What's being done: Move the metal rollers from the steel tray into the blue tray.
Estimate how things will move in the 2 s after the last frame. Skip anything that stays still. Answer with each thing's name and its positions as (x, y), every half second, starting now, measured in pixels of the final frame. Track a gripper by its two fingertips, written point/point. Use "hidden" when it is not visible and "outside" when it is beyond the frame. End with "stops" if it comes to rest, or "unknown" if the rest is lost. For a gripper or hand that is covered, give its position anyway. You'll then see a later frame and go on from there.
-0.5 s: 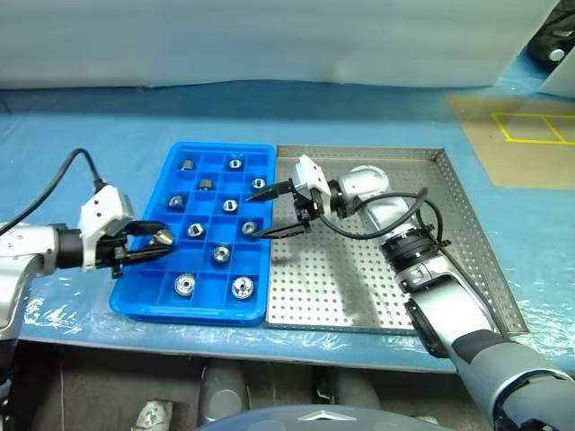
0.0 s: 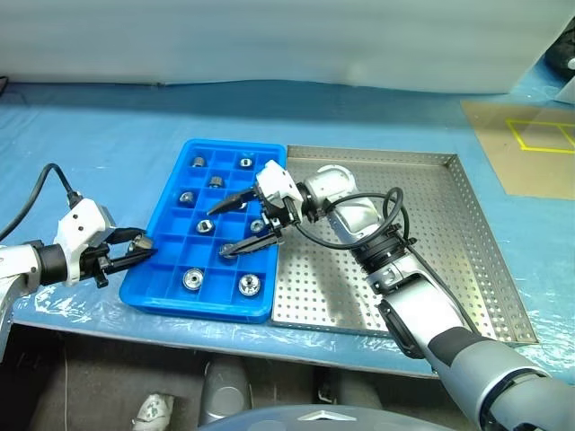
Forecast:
metal roller: (141, 244) (160, 235) (165, 247) (165, 247) (156, 254)
left gripper: (146, 232)/(157, 251) (164, 223)/(173, 241) (172, 220)/(190, 250) (180, 209)/(198, 238) (232, 197)/(243, 226)
right gripper: (207, 213)/(219, 254) (217, 214)/(230, 253) (224, 213)/(234, 252) (227, 211)/(238, 249) (302, 194)/(299, 225)

